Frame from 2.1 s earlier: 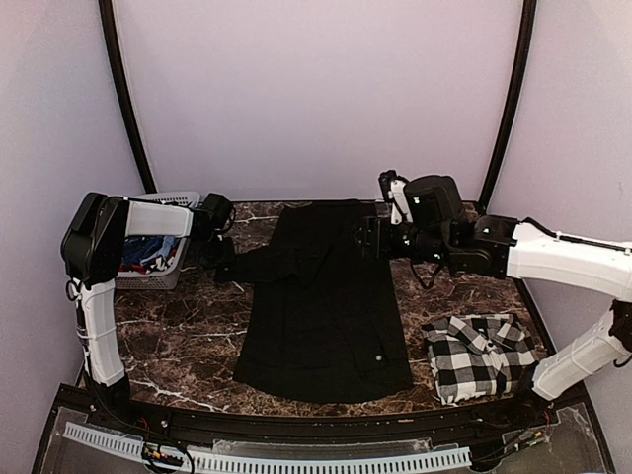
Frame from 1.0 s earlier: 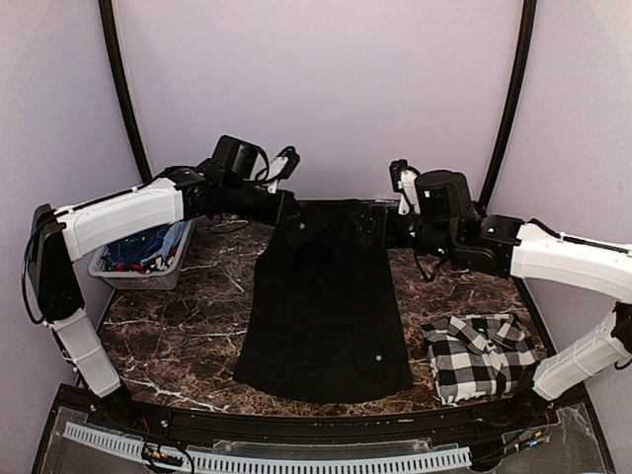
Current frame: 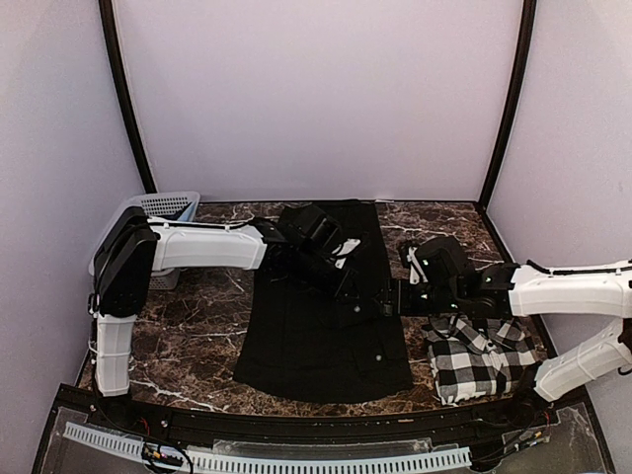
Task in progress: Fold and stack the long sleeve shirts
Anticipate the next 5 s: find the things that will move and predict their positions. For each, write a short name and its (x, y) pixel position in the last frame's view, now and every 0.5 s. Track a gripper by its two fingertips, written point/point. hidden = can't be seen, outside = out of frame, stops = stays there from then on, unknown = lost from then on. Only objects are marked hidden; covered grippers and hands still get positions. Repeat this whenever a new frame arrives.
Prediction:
robot's left gripper: (363, 300)/(363, 300) (354, 298)/(369, 299) (318, 286)/(333, 285) (310, 283)/(324, 282) (307, 282)/(321, 281) (291, 284)/(306, 282) (233, 324)/(247, 322) (221, 374)/(234, 372) (231, 378)/(237, 377) (217, 374)/(217, 374) (230, 353)/(231, 353)
robot's right gripper: (370, 298)/(397, 300) (376, 307)/(402, 312) (387, 328)/(403, 331) (390, 338)/(405, 340) (391, 337)/(397, 338) (390, 329)/(390, 329) (353, 262)/(354, 262) (345, 274)/(346, 273) (341, 263)/(342, 263) (320, 182)/(321, 182) (317, 139)/(318, 139)

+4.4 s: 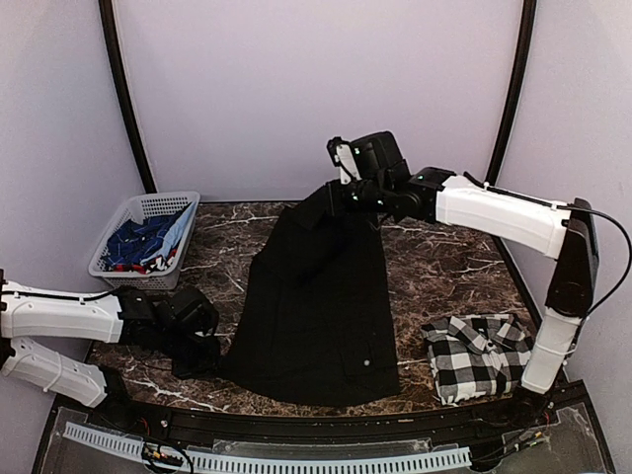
black long sleeve shirt: (318, 306) (320, 296) (323, 287) (327, 285) (330, 289) (331, 295) (332, 303) (330, 314) stops
robot's left gripper: (221, 374)/(221, 374) (222, 359)/(223, 359) (281, 359)/(281, 359) (305, 373)/(305, 374) (309, 379)/(309, 379) (309, 387)/(309, 387) (308, 362)/(319, 365) (268, 295)/(279, 291) (261, 300)/(273, 296) (261, 302)/(273, 298) (259, 308)/(272, 304)
robot's right gripper: (324, 197)/(325, 197) (313, 144)/(313, 144) (342, 101)/(342, 101) (373, 92)/(373, 92) (370, 113)/(370, 113) (371, 122)/(371, 122) (366, 172)/(366, 172) (324, 238)/(324, 237) (308, 323)/(308, 322) (316, 294)/(316, 294) (302, 318)/(306, 313)

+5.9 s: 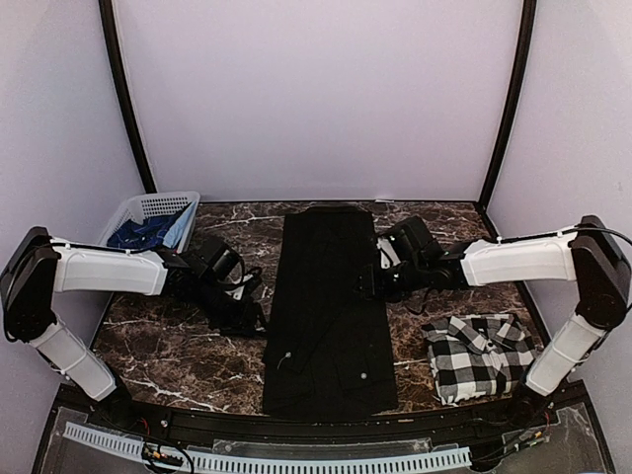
robot's left gripper: (254, 335)/(269, 333) (253, 345)/(267, 345) (256, 350)/(267, 350) (261, 354)/(267, 354) (270, 353)/(270, 353) (283, 351)/(283, 351) (283, 354)/(283, 354) stops
robot's right gripper: (347, 291)/(364, 294) (344, 277)/(355, 283) (347, 283)/(357, 289) (348, 287)/(354, 291) (350, 285)/(351, 286) (354, 282)/(354, 283) (359, 274)/(359, 274) (351, 281)/(361, 285) (346, 282)/(354, 285) (347, 287)/(353, 290) (351, 283)/(351, 283)

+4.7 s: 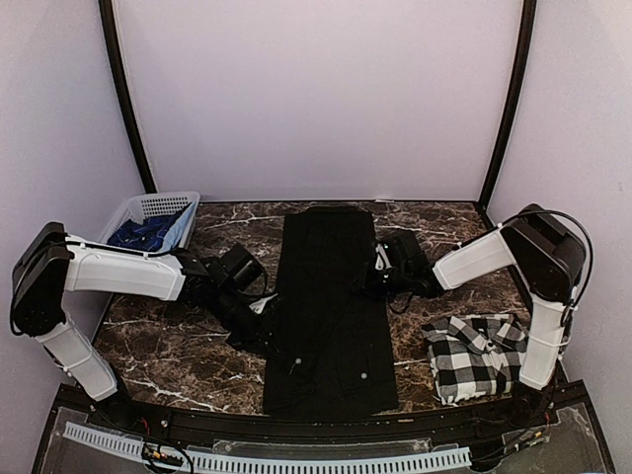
black long sleeve shirt: (330, 314) (330, 314) (330, 314) (330, 314) (330, 313) (329, 312) (329, 311) (329, 311) (329, 311) (326, 310) (314, 305)
robot's left gripper: (283, 357)/(283, 356) (281, 358)/(282, 358) (272, 360)/(284, 359) (270, 307)/(287, 305) (306, 256)/(319, 254) (322, 245)/(332, 243) (319, 236)/(328, 232) (314, 230)/(325, 226) (318, 230)/(328, 226) (306, 272)/(317, 268) (292, 266)/(301, 262)
robot's right gripper: (348, 287)/(351, 289) (355, 284)/(355, 284) (355, 284)/(365, 288) (337, 242)/(341, 243) (331, 264)/(334, 266) (333, 251)/(335, 254) (340, 250)/(343, 252) (348, 247)/(352, 249) (350, 262)/(354, 264) (349, 273)/(353, 275) (336, 269)/(341, 271)

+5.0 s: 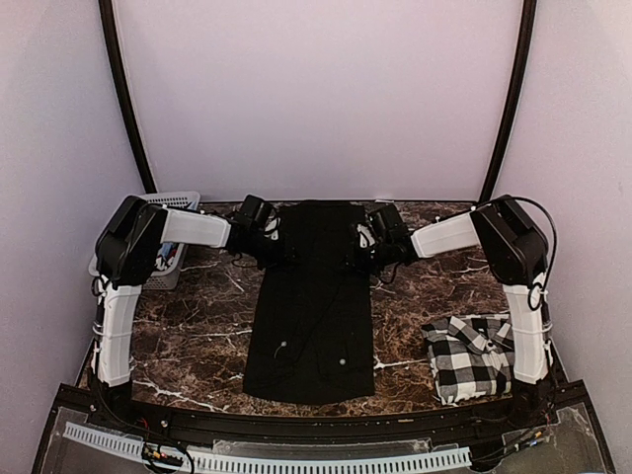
robot's left gripper: (292, 266)/(301, 262) (284, 267)/(297, 261) (256, 281)/(270, 275) (243, 341)/(257, 338) (247, 355)/(259, 351) (246, 353)/(260, 348) (251, 355)/(264, 350) (263, 361)/(267, 359) stops
robot's right gripper: (336, 269)/(341, 271) (334, 264)/(345, 267) (350, 282)/(367, 284) (369, 338)/(383, 341) (374, 353)/(389, 357) (371, 354)/(385, 358) (368, 356)/(380, 360) (369, 360)/(380, 365) (375, 362)/(382, 365) (374, 362)/(381, 365) (373, 363)/(374, 363)

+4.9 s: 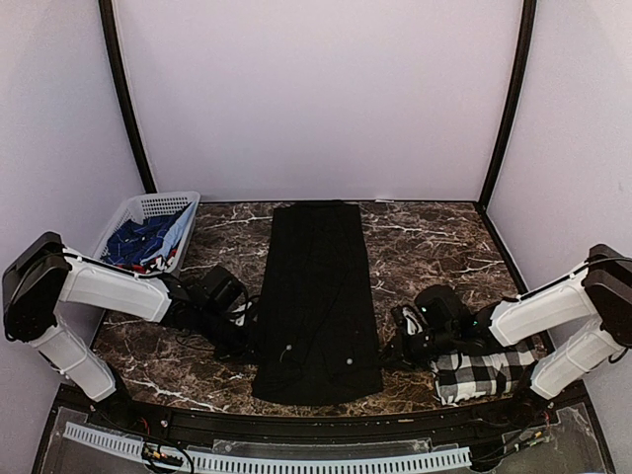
black long sleeve shirt: (317, 306) (317, 303) (315, 291) (314, 290) (313, 292) (315, 279) stops
robot's left gripper: (266, 361)/(267, 360) (268, 354)/(269, 354) (271, 326)/(271, 326) (268, 329)/(268, 329) (263, 342)/(263, 342) (278, 310)/(278, 309) (278, 304)/(278, 303) (268, 306)/(281, 292) (264, 299)/(274, 291) (270, 290)/(281, 287) (275, 290)/(286, 289)
robot's right gripper: (374, 363)/(375, 364) (368, 350)/(369, 350) (361, 306)/(361, 306) (359, 307)/(360, 307) (360, 313)/(361, 313) (356, 284)/(356, 284) (361, 286)/(362, 286) (359, 277)/(370, 284) (352, 286)/(365, 289) (354, 287)/(368, 288) (358, 291)/(372, 292)

